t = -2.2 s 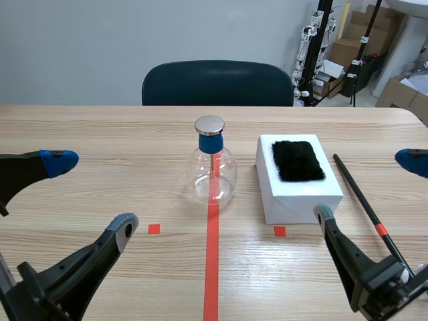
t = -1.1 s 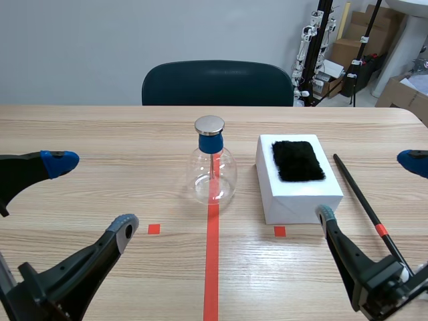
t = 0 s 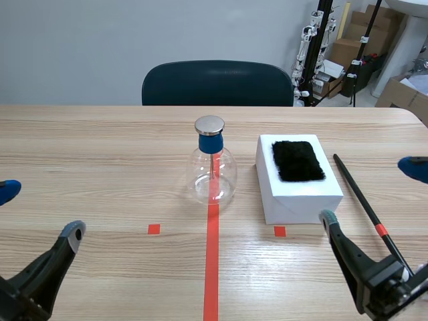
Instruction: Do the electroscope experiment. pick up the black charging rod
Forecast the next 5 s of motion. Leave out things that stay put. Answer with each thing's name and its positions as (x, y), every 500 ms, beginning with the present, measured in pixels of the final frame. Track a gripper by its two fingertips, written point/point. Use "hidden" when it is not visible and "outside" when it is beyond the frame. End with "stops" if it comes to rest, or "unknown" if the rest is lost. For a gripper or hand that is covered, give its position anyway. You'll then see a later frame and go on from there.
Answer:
robot's left gripper: (21, 190)/(78, 225) (12, 180)/(64, 206) (17, 170)/(60, 194) (54, 177)/(90, 216) (54, 194)/(87, 233) (54, 199)/(87, 238) stops
robot's right gripper: (331, 211)/(406, 164) (358, 178)/(427, 154) (381, 188)/outside (394, 208)/outside (378, 231)/outside (369, 222)/outside (353, 228)/(412, 228) (352, 229)/(411, 232) (356, 237)/(415, 239) (361, 233)/(422, 236) (362, 228)/(422, 231)

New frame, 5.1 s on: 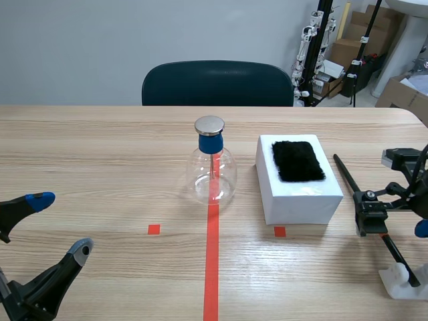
black charging rod with red band: (375, 220) (376, 220) (378, 219) (377, 219) (374, 223) (382, 189) (405, 89) (395, 30) (346, 93) (308, 179) (278, 235)
robot's right gripper: (363, 228)/(419, 232) (368, 229)/(402, 232) (381, 231)/(390, 232) (377, 231)/(384, 232) (376, 232)/(383, 232) (387, 235)/(394, 236) outside outside outside outside outside

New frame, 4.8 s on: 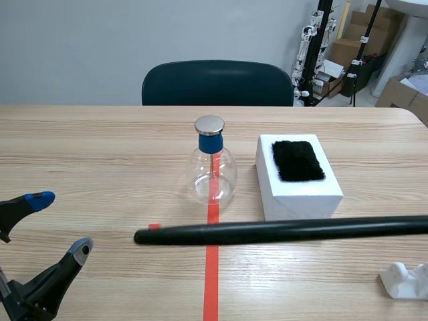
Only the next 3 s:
black charging rod with red band: (289, 231) (272, 239) (276, 235) (284, 223) (280, 228) (274, 236) (274, 236)

